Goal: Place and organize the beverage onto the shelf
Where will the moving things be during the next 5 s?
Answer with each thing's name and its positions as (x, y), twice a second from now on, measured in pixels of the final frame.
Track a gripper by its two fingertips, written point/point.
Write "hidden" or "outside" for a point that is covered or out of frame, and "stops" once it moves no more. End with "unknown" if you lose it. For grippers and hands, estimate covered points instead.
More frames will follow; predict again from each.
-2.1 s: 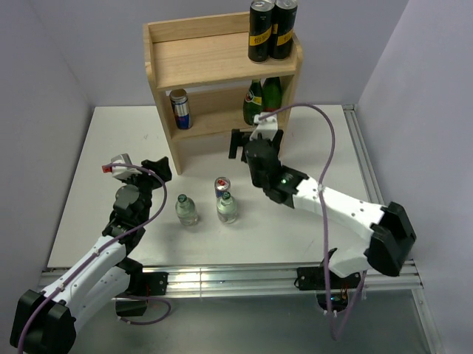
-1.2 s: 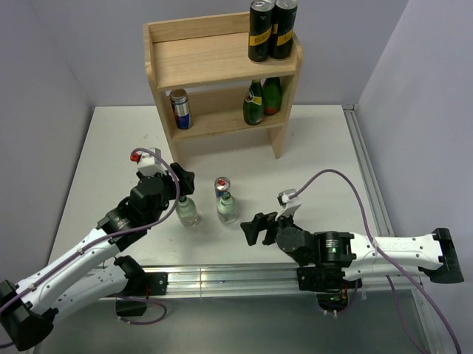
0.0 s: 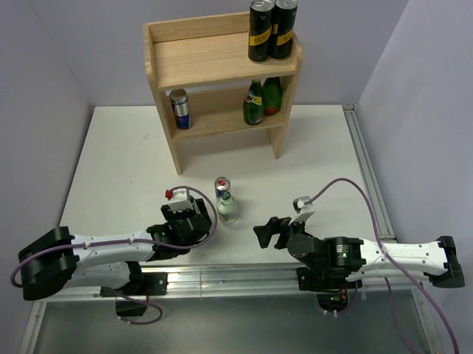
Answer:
clear glass bottle: hidden (192, 209) (194, 205) (194, 199) hidden hidden (173, 41) stops
robot's left gripper: (183, 212)/(205, 208) (187, 214)/(208, 211) (188, 209)/(206, 206) (191, 177)/(213, 173) (160, 70)/(188, 64) (166, 55)/(192, 54) (162, 54)/(187, 52) (162, 53)/(186, 50) (162, 51)/(190, 46) (163, 55)/(196, 50) (139, 61)/(173, 52)

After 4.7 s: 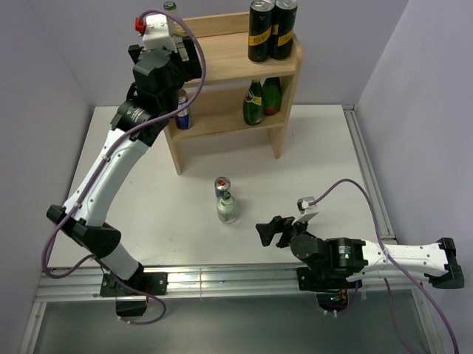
robot's left gripper: (158, 59)/(191, 53) (153, 80)/(188, 74) (179, 158)/(211, 158) (202, 209)/(228, 214) (219, 215)/(243, 221) (216, 205)/(240, 208) (215, 202)/(234, 202) (221, 177)/(242, 179) (199, 83)/(225, 84) (202, 65)/(229, 68) (195, 56)/(221, 58)

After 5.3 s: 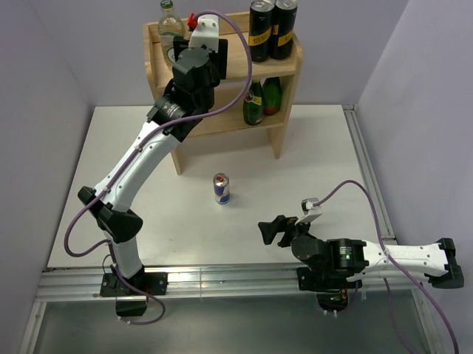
clear glass bottle: (172, 38) (166, 35) (162, 34) stops
robot's left gripper: (189, 51)/(214, 52) (185, 45)/(210, 44) (182, 42)/(206, 40) (182, 42)/(206, 39) (186, 50)/(213, 49) (185, 51)/(212, 49) (185, 65)/(217, 64) (187, 113)/(220, 111) (193, 189)/(220, 190) (212, 194)/(237, 196) (215, 186)/(228, 186)

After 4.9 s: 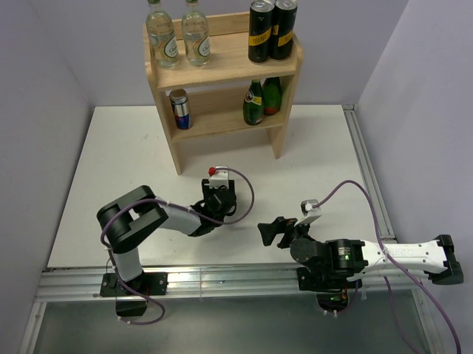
clear glass bottle: (162, 34) (162, 34) (162, 32) (161, 31) (161, 31) (161, 31) (160, 30) (159, 26) (157, 22) stops
clear glass bottle: (195, 32) (195, 32) (195, 31) (194, 30) (194, 30) (194, 30) (194, 30) (191, 26) (189, 23) stops
blue and silver can: (181, 109) (181, 109) (180, 108) (180, 106) (180, 106) (179, 106) (179, 106) (175, 101) (170, 96) stops
wooden shelf: (223, 87) (223, 87) (222, 86) (222, 85) (222, 85) (222, 85) (221, 84) (218, 81) (215, 78) stops
robot's left gripper: (214, 187)/(229, 187) (208, 165)/(223, 164) (201, 98)/(218, 96) (198, 108)/(214, 107) (199, 114)/(215, 113) (198, 113)/(214, 112) (198, 113)/(213, 112) (178, 108)/(193, 105) (169, 110)/(193, 103) (167, 112)/(192, 106) (173, 114)/(198, 110)

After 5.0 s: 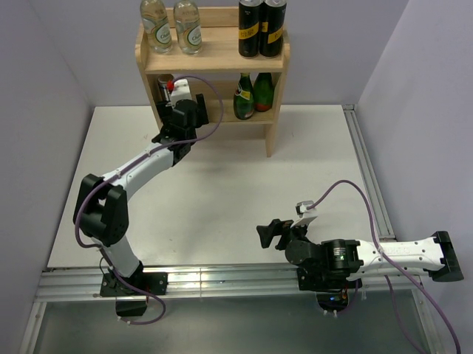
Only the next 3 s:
robot's left gripper: (173, 114)/(198, 110) (174, 120)/(200, 117) (172, 154)/(200, 152) (142, 141)/(171, 134) (138, 146)/(168, 140) stops
robot's right gripper: (258, 227)/(281, 223) (258, 227)/(281, 223) (254, 218)/(278, 214) (259, 166)/(289, 163) (268, 164)/(297, 160) stops

